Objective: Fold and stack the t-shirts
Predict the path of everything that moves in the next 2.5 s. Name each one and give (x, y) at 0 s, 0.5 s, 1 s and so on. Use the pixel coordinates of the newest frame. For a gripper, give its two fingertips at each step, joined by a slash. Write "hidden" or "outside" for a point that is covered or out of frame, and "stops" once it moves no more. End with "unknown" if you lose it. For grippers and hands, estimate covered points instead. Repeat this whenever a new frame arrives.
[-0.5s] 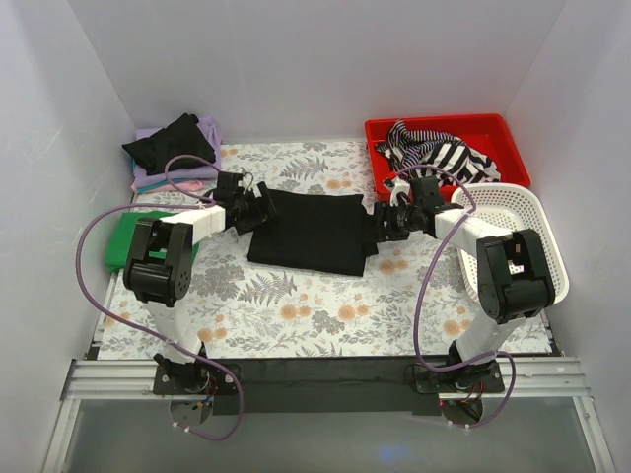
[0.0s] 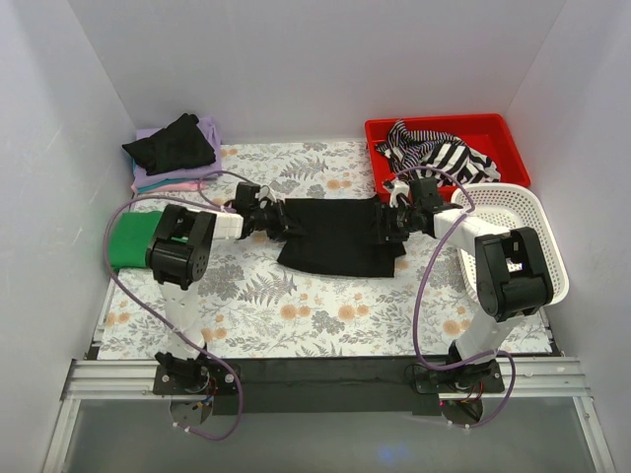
folded black t-shirt: (340, 237) (337, 219) (248, 147) (189, 140) (182, 152) (186, 155)
robot's left gripper: (304, 236)/(306, 235) (313, 187)/(315, 186) (238, 111)/(241, 110) (145, 102)/(148, 101) (134, 147)/(157, 137) (165, 116)/(193, 109)
robot's right gripper: (364, 241)/(376, 240) (365, 246)/(377, 245) (363, 245)/(375, 244) (354, 248)/(365, 247) (348, 249)/(359, 249) (342, 244)/(353, 242)

